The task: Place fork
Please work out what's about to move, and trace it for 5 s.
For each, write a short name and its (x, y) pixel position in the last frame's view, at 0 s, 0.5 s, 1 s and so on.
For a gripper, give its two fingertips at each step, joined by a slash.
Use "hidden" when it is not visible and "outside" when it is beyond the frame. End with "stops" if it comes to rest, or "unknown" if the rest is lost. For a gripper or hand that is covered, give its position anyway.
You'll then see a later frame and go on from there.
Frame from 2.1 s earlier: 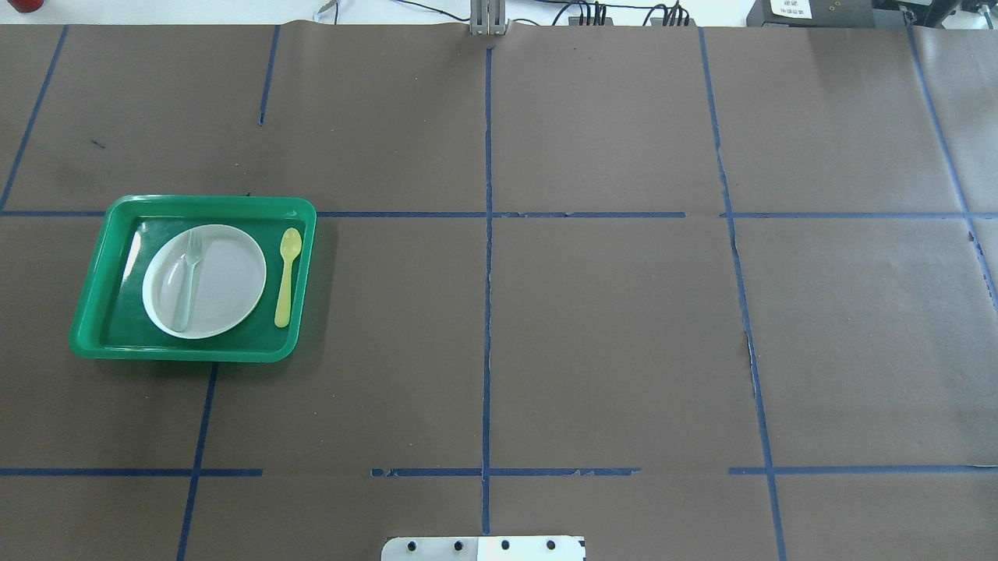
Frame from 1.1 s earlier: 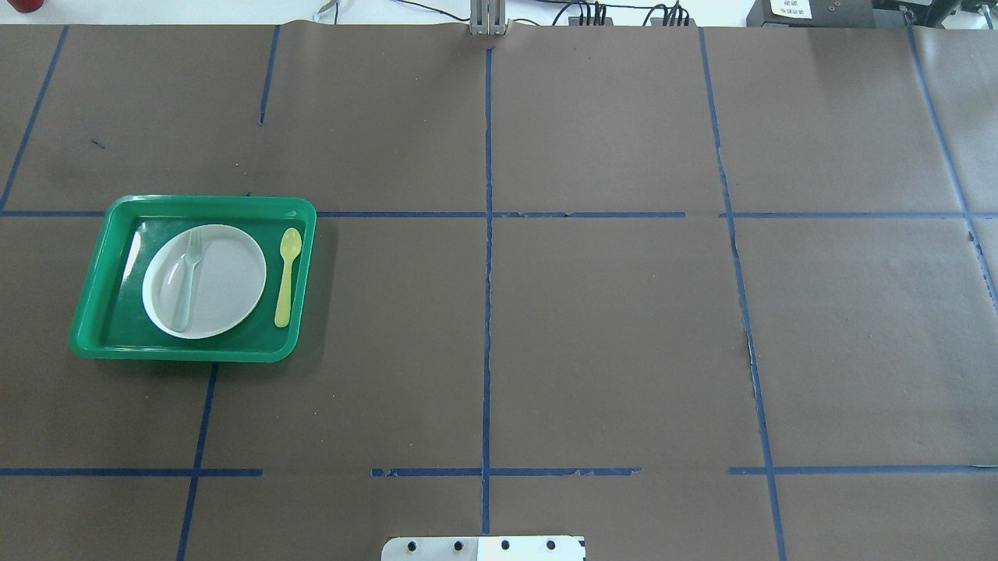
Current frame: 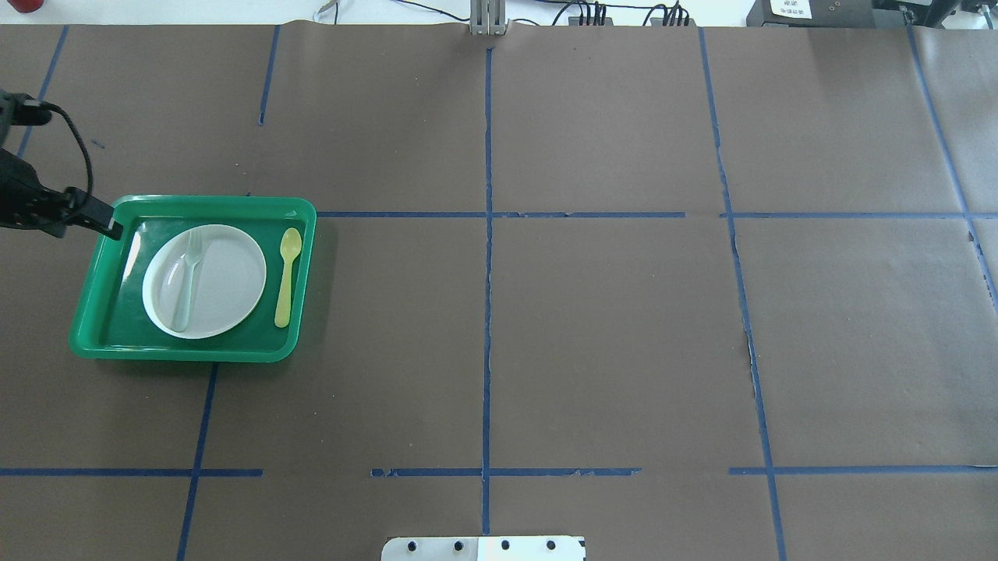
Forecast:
robot's left gripper: (59, 225)/(112, 230) (149, 259)/(197, 262) (170, 273)/(211, 276) (173, 278)/(203, 281) (172, 281)/(198, 283) (173, 282)/(197, 283) (177, 282)/(195, 284) (182, 281)/(190, 281) stops

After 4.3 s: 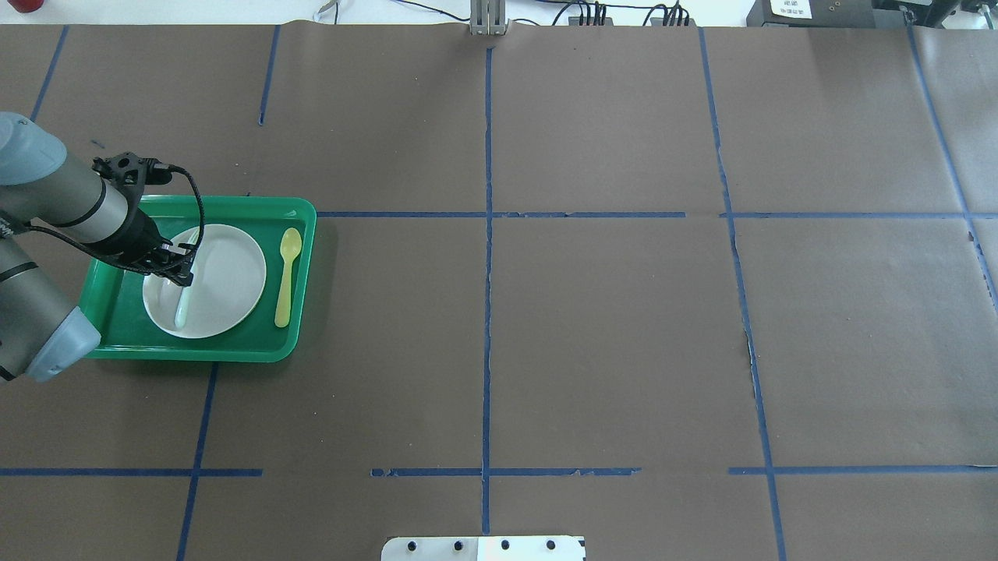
pale green plastic fork: (187, 279) (187, 279) (186, 279) (186, 279) (186, 280) (163, 275) (135, 269) (129, 269) stops
robot's left gripper: (183, 280)/(186, 280) (182, 282)/(186, 282) (182, 281)/(186, 281) (182, 283)/(191, 284) (182, 282)/(190, 283) (177, 279)/(181, 279) (119, 263)/(124, 263) (108, 263)/(114, 263) (98, 249)/(124, 253) outside/(43, 209) outside

